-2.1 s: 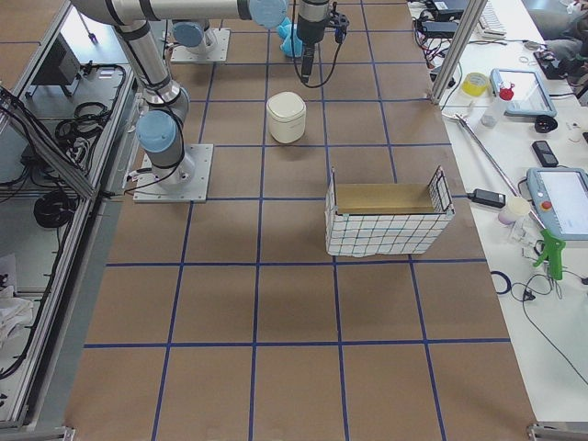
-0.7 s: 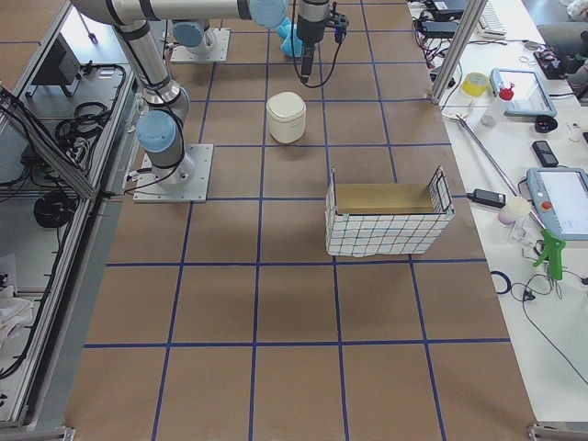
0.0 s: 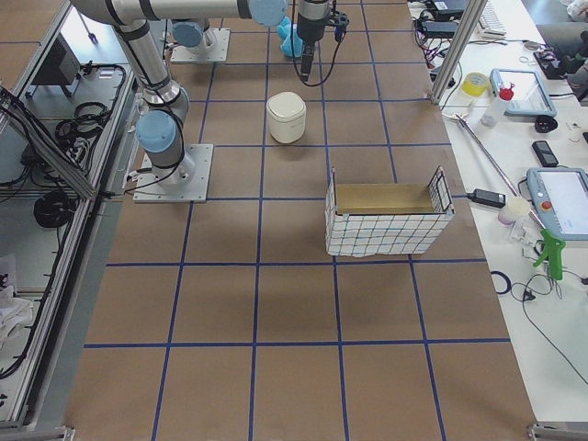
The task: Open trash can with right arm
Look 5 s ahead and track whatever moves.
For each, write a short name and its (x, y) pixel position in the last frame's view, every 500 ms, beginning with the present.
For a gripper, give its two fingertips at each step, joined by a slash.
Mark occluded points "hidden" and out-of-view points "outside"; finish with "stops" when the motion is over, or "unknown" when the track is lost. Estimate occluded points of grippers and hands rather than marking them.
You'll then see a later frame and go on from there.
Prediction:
black robot gripper: (304, 82)/(306, 82) (305, 76)/(307, 76) (305, 73)/(307, 73) (305, 73)/(307, 73) (299, 74)/(301, 74) (294, 75)/(296, 75) (288, 76)/(290, 76) (285, 83)/(287, 83) (285, 89)/(287, 89) (287, 95)/(289, 95) (288, 100)/(289, 100)

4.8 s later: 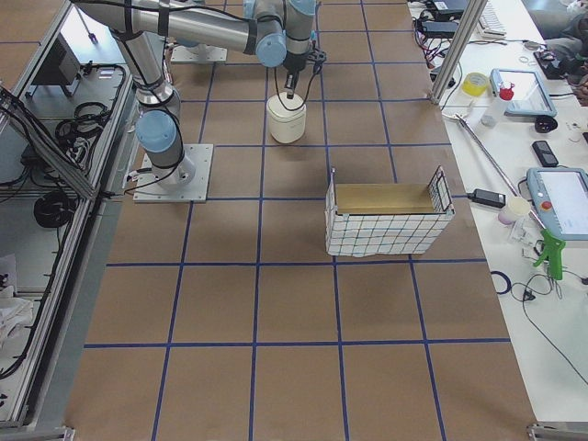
black robot gripper: (288, 98)/(290, 98) (286, 102)/(288, 102) (284, 106)/(286, 106) (284, 106)/(286, 106) (285, 106)/(286, 106) (285, 105)/(287, 105) (288, 90)/(290, 90) (293, 79)/(294, 79) (296, 74)/(298, 74) (307, 72)/(309, 72) (317, 76)/(319, 76)

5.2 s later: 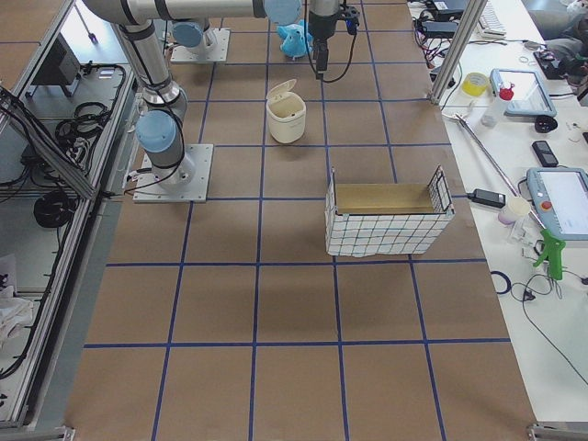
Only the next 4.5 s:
black robot gripper: (319, 79)/(321, 79) (309, 77)/(311, 77) (301, 74)/(303, 74) (310, 72)/(312, 72) (313, 74)/(315, 74) stops

